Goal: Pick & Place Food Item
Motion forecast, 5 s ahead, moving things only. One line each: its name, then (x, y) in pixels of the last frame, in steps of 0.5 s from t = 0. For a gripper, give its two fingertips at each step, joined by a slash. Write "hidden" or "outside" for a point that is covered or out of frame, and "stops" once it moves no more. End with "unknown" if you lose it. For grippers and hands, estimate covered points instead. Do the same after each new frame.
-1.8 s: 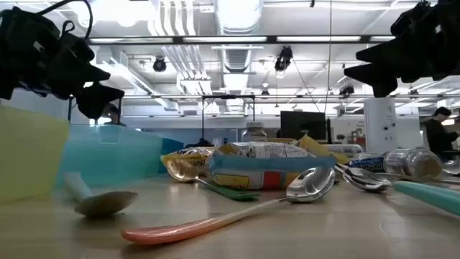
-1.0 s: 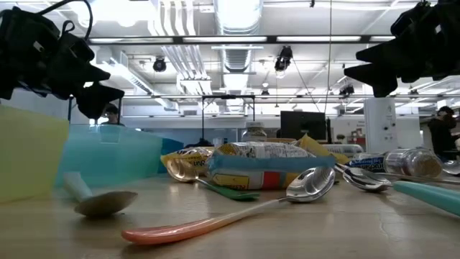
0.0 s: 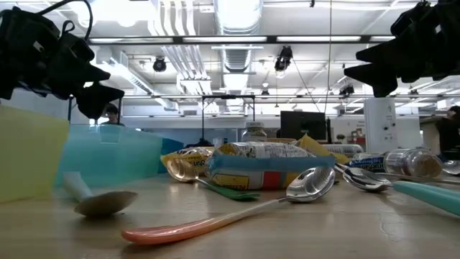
robot's left gripper: (122, 95)/(108, 78) (122, 95)/(108, 78) (124, 95)/(110, 80) (132, 53)/(123, 28) (148, 34)/(145, 9) (153, 21)/outside (152, 40)/(152, 13) (152, 40)/(152, 13) (151, 40)/(152, 12) (163, 43)/(165, 16) (160, 48)/(164, 21)
robot's right gripper: (356, 58)/(344, 73) (356, 58)/(344, 73) (356, 58)/(344, 73) (356, 63)/(344, 68) outside/(340, 27) (349, 29)/(354, 51) (337, 27)/(343, 47) (327, 54)/(332, 69) (345, 98)/(358, 103) (383, 117)/(397, 114) (400, 145)/(413, 139)

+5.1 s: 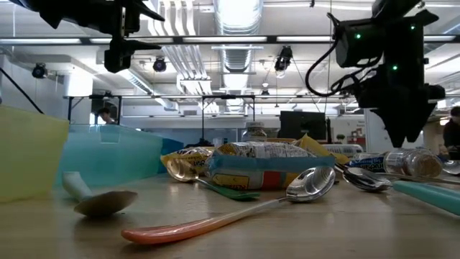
blue and yellow snack bag: (375, 162) (377, 160) (379, 159) (373, 131) (340, 70) (307, 23) (295, 11) (285, 1) (282, 1) (279, 1) (277, 1)
robot's left gripper: (160, 48)/(164, 21) (160, 48)/(164, 21) (160, 48)/(164, 22) (160, 46)/(163, 19) (168, 14)/outside (184, 11)/outside (214, 6)/outside (238, 2)/outside (240, 7)/outside (248, 13)/outside outside
robot's right gripper: (399, 149)/(413, 144) (405, 168)/(415, 162) (404, 163)/(404, 162) (386, 124)/(386, 124) (348, 34)/(348, 34) outside outside outside outside outside outside

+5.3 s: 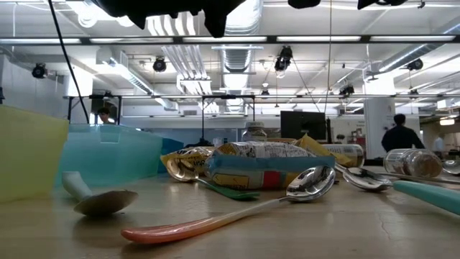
blue and yellow snack bag: hidden hidden hidden hidden hidden hidden hidden hidden (185, 42) (143, 94) (108, 114)
robot's left gripper: outside outside outside outside outside outside outside outside (174, 22)/(174, 22) (142, 77)/(142, 77) (106, 96)/(106, 96)
robot's right gripper: outside outside outside outside outside outside outside outside outside/(266, 5) outside/(268, 15) outside/(268, 15)

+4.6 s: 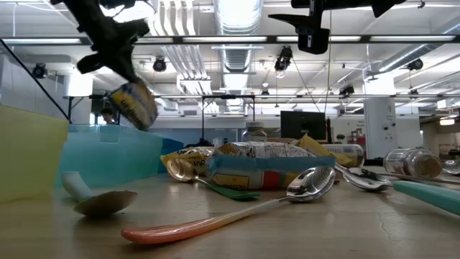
blue and yellow snack bag: (134, 104) (101, 116) hidden hidden hidden hidden hidden hidden hidden hidden hidden
robot's left gripper: (132, 84)/(132, 84) (102, 100)/(102, 100) (91, 117)/(91, 117) (86, 130)/(86, 130) (84, 140)/(84, 140) (77, 140)/(88, 140) (81, 130)/(97, 130) (87, 113)/(103, 113) (146, 86)/(157, 75) (159, 75)/(169, 61) (165, 69)/(174, 52)
robot's right gripper: outside/(268, 15) outside/(268, 14) outside/(268, 14) outside/(268, 14) outside/(268, 14) outside/(268, 15) outside/(269, 15) (277, 22)/(285, 56) (297, 66)/(301, 86) (308, 89)/(302, 92) (350, 108)/(358, 117)

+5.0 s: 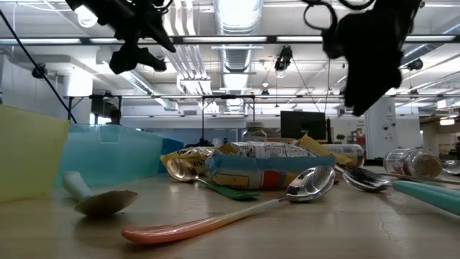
small clear spice jar: (413, 163) (413, 163) (413, 163) (413, 163) (413, 163) (417, 163) (367, 118) (318, 70) (283, 43) (265, 31) (252, 20)
robot's left gripper: (165, 69)/(174, 52) (165, 71)/(174, 55) (166, 71)/(173, 54) (165, 70)/(173, 53) (165, 70)/(173, 53) (165, 70)/(173, 53) (171, 64)/(181, 45) (195, 39)/(205, 26) (227, 15)/(236, 9) (236, 15)/(246, 10) (226, 24)/(245, 17)
robot's right gripper: (350, 108)/(358, 117) (398, 130)/(408, 131) (393, 143)/(429, 145) (378, 159)/(418, 163) (381, 170)/(423, 175) (392, 174)/(415, 177) (354, 134)/(374, 142) (309, 63)/(319, 77) (280, 43)/(284, 59) (257, 28)/(260, 44) (250, 19)/(253, 35)

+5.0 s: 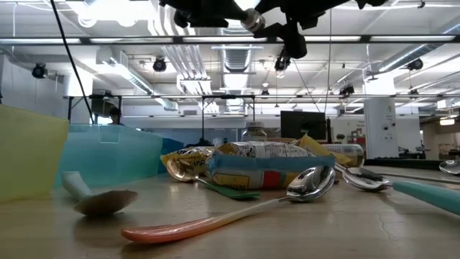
small clear spice jar: (252, 20) (248, 21) (244, 21) (242, 22) (241, 23) (239, 22) (235, 20) (231, 17) (159, 24) (87, 31) (14, 38)
robot's left gripper: (226, 24)/(245, 17) (230, 23)/(251, 14) (236, 24)/(257, 16) (235, 25)/(257, 14) (236, 27)/(248, 22) (235, 25)/(247, 20) (238, 18)/(248, 12) (221, 20)/(229, 11) (167, 26)/(169, 8) (92, 35)/(83, 9) (20, 49)/outside
robot's right gripper: (250, 19)/(253, 35) (245, 26)/(247, 41) (240, 20)/(242, 37) (238, 21)/(241, 38) (238, 21)/(241, 37) (238, 20)/(240, 36) (235, 13)/(239, 41) (239, 15)/(244, 39) (248, 28)/(258, 50) (253, 41)/(264, 62) (268, 45)/(280, 65)

